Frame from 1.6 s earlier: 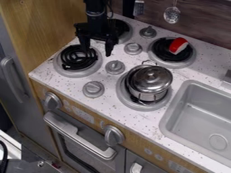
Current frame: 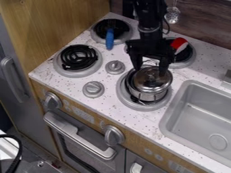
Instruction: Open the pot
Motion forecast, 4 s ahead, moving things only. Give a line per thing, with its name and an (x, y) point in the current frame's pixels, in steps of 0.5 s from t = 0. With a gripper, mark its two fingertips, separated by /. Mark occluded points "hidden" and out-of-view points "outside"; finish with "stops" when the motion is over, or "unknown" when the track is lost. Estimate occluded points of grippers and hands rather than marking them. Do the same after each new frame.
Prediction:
steel pot lid: (152, 79) (152, 79) (151, 79) (147, 79) (147, 62) (146, 45) (139, 41) (132, 41) (132, 42)
black robot gripper: (138, 70)/(162, 75) (137, 75)/(162, 80) (145, 78)/(154, 80) (142, 78)/(149, 79) (142, 62)/(149, 63) (141, 45)/(148, 46) (134, 42)/(140, 43) (128, 40)/(135, 41) (127, 40)/(137, 42)

